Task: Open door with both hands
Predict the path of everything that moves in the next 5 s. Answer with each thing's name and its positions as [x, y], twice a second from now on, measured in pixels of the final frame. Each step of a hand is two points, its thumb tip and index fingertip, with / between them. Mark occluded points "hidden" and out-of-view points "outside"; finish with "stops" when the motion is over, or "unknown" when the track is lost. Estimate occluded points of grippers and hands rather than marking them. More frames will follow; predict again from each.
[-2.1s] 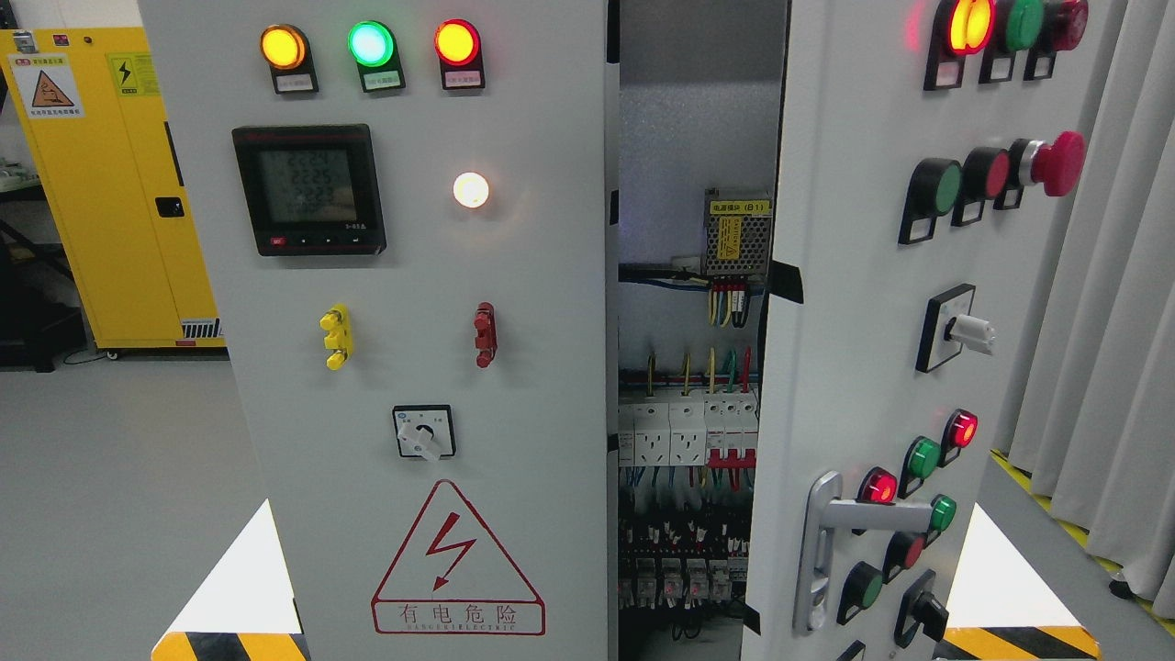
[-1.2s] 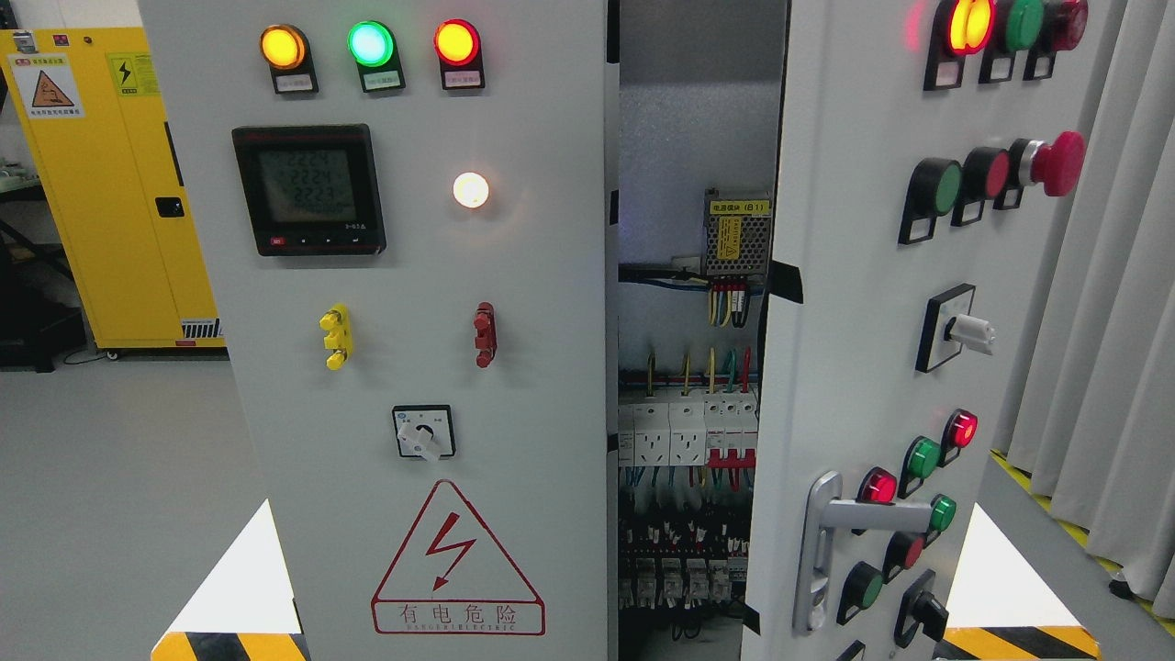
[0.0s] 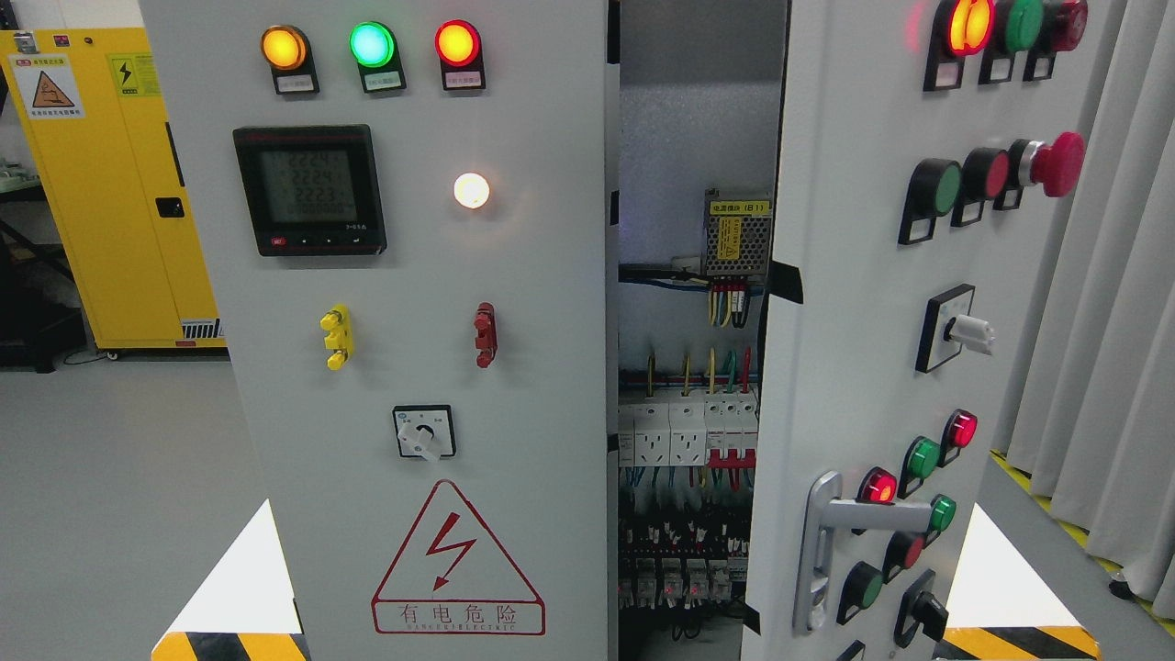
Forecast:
grey cabinet door with handle and push buttons: [903, 316] [903, 316] [903, 316] [903, 316] [903, 316] [903, 316] [903, 316] [903, 316] [903, 316] [903, 316] [928, 316]
left robot hand: outside outside outside outside [0, 520]/[211, 562] [58, 378]/[277, 434] [232, 296]/[419, 355] [420, 276]/[578, 337] [563, 260]/[704, 323] [677, 236]/[809, 310] [753, 229]/[883, 314]

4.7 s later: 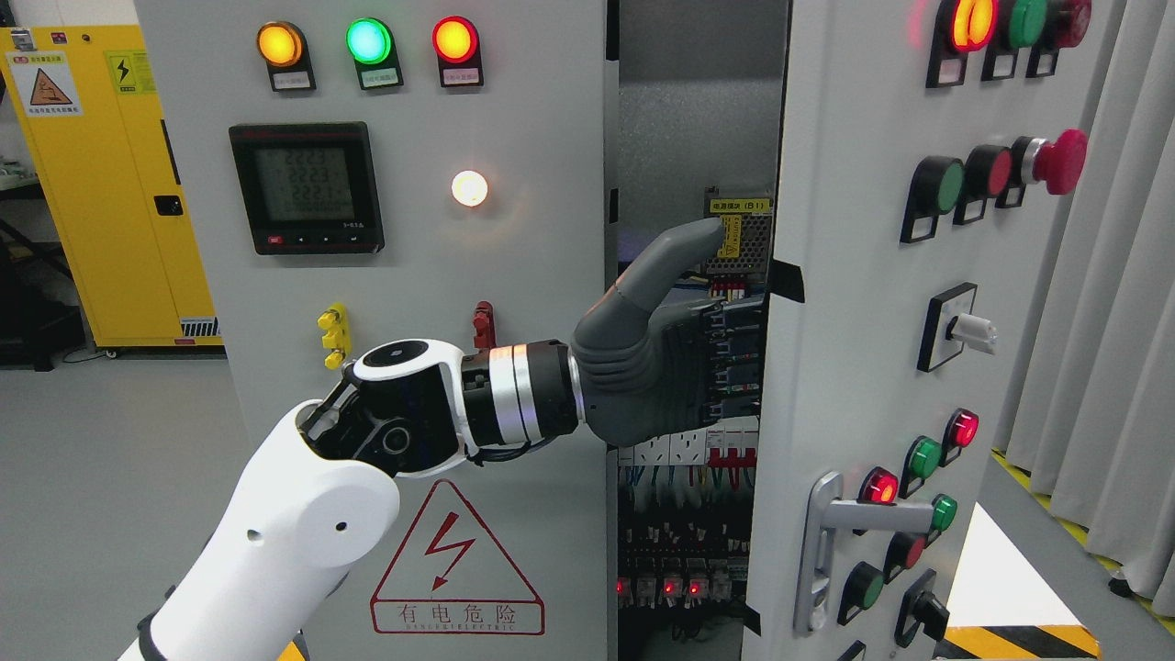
grey cabinet door with handle and push buttons: [903, 316] [946, 316] [1008, 320] [1074, 330] [1085, 342] [1095, 353] [1099, 363] [1097, 369] stops
left robot hand: [720, 228]/[846, 307] [777, 229]/[909, 319] [853, 231]/[987, 330] [938, 233]/[1077, 336] [1015, 243]/[1118, 350] [1092, 253]/[1159, 365] [1149, 253]/[1173, 368] [1173, 257]/[1173, 373] [1173, 275]/[1173, 392] [1173, 286]/[1173, 405] [1151, 281]/[1173, 404]

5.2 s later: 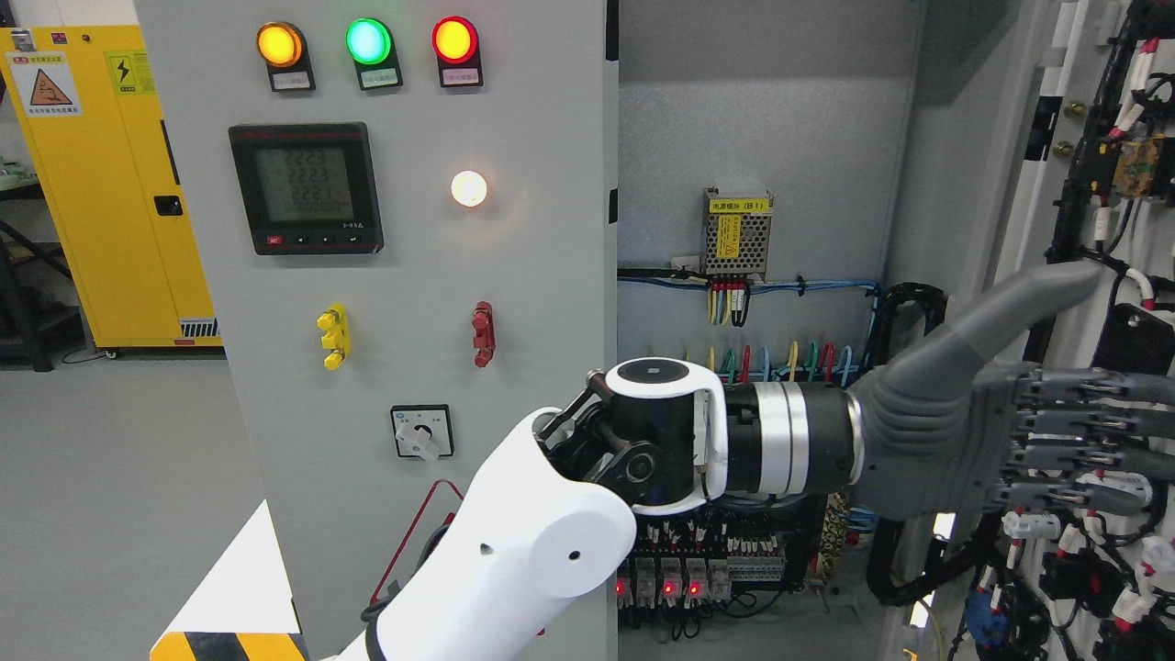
left robot hand: [1100, 272]/[1173, 395] [852, 391]/[981, 479] [694, 627]/[825, 659] outside outside outside outside outside outside outside outside

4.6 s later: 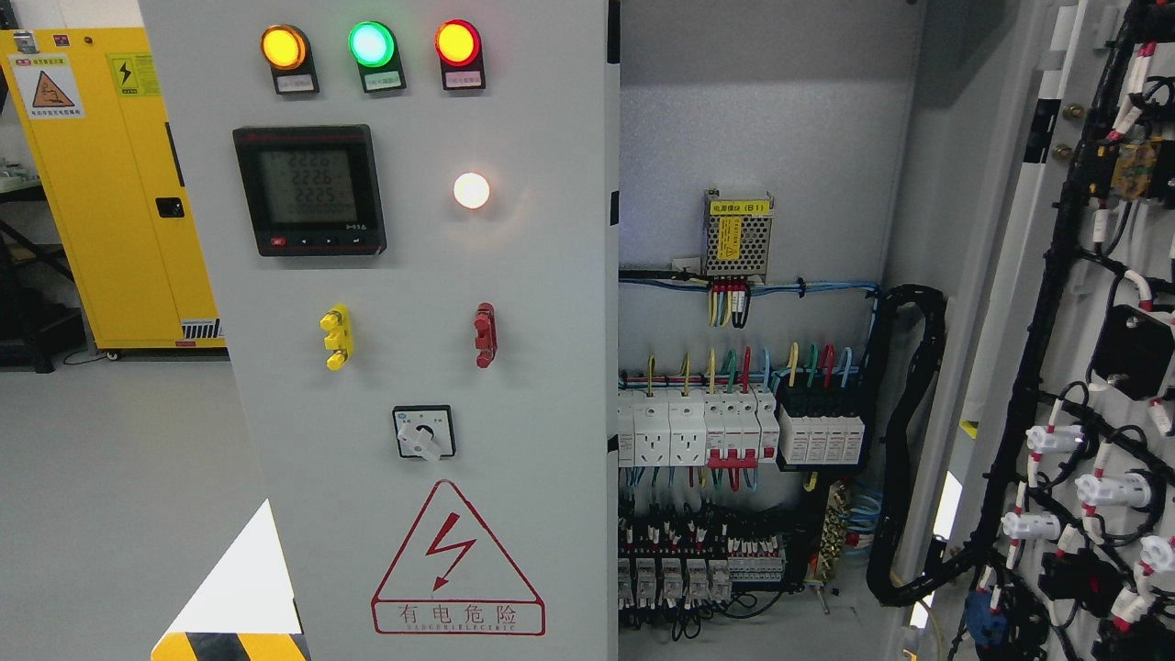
right robot hand: outside outside outside outside outside [705, 598]/[676, 527] [706, 452]/[682, 406] [694, 372]/[671, 342] [678, 350]/[651, 329] [670, 343]/[632, 325] [662, 340]/[612, 322]

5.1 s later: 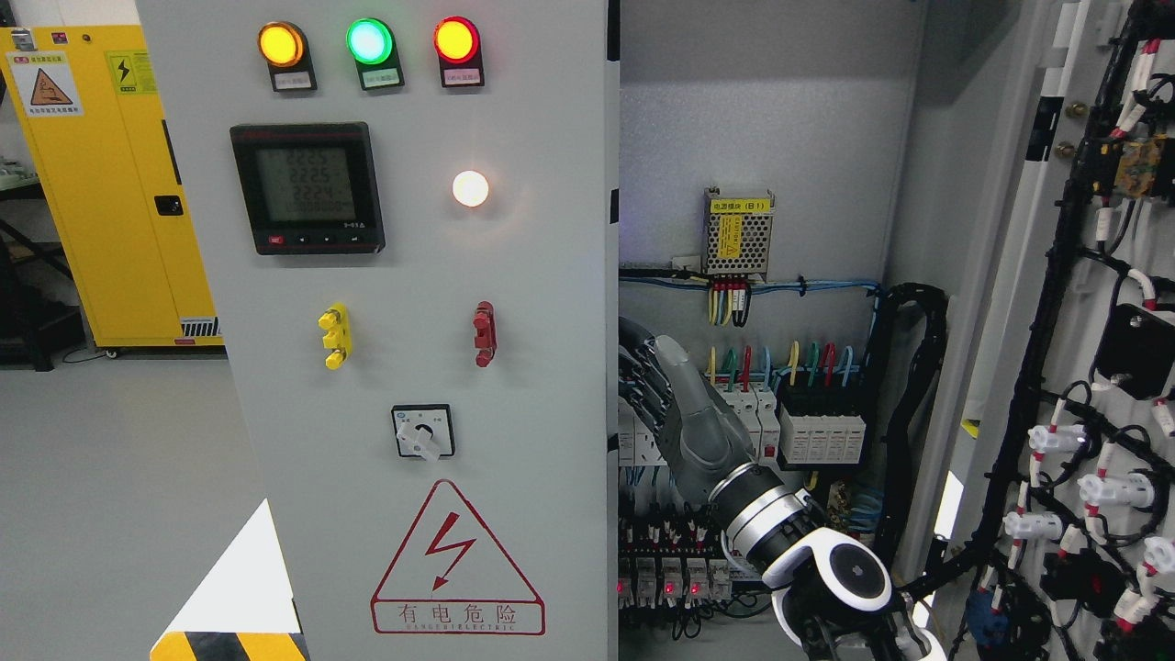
grey cabinet door with meter and warning triangle: [419, 312] [419, 312] [419, 312] [418, 312] [416, 312] [415, 312] [406, 313] [329, 316] [218, 335] [115, 363] [115, 364]
right robot hand: [661, 340]/[608, 321] [661, 337]/[597, 323] [661, 337]/[591, 324] [661, 337]/[587, 325] [663, 335]/[584, 322] [668, 329]/[586, 317] [676, 328]/[589, 316] [675, 346]/[587, 332] [642, 407]/[553, 391] [592, 491]/[498, 473] [503, 605]/[402, 592]

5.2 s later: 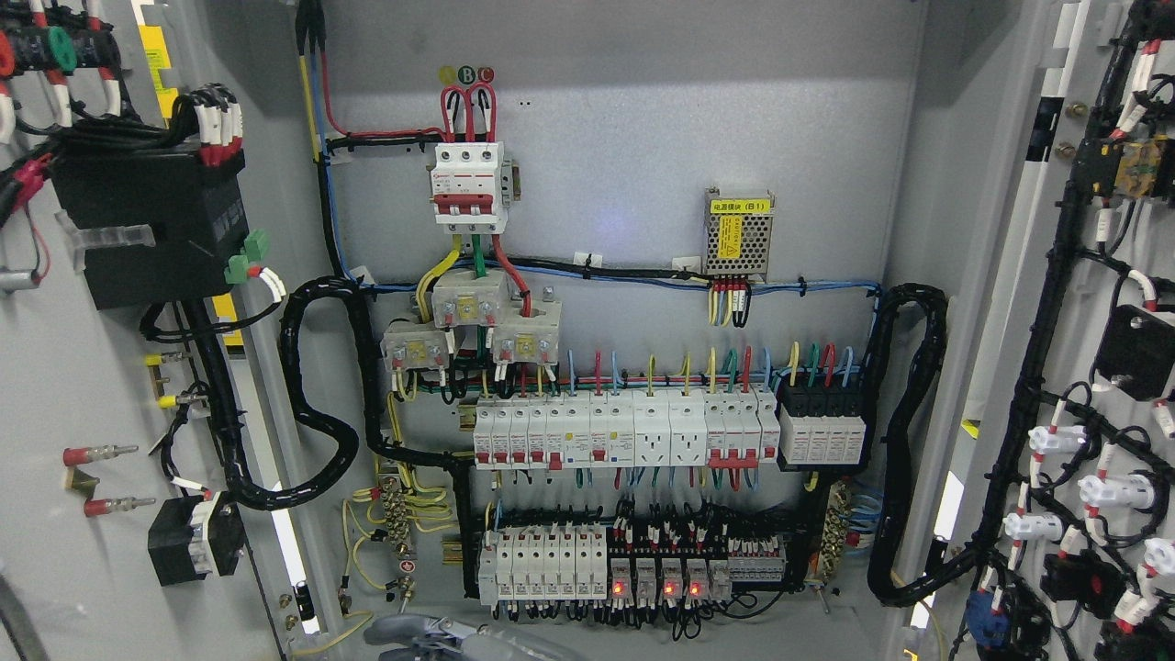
robot's right hand: [411, 649] outside outside outside outside outside outside outside outside outside outside

